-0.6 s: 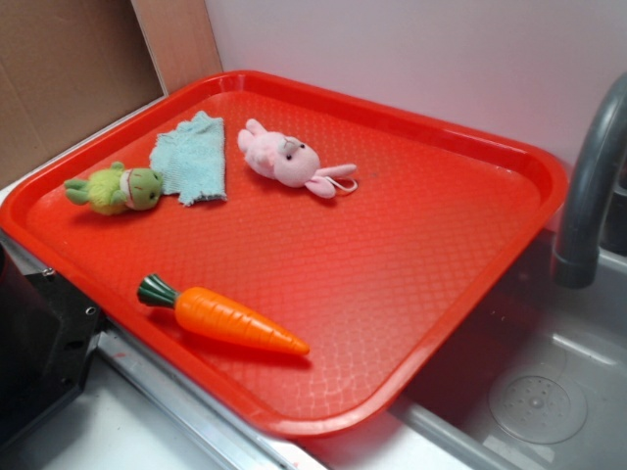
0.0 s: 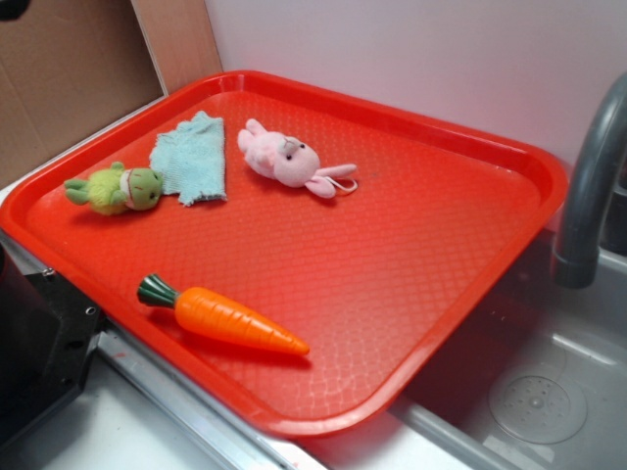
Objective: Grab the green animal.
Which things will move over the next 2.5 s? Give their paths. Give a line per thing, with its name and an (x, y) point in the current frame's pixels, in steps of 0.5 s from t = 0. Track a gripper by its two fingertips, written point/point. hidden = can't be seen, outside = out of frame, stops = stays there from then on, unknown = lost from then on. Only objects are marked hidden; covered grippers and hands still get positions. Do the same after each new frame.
robot's right gripper: outside/(21, 10) outside/(16, 71) (73, 102)/(88, 150) (123, 158)/(133, 206) (147, 171)/(151, 206) (142, 162)/(154, 193)

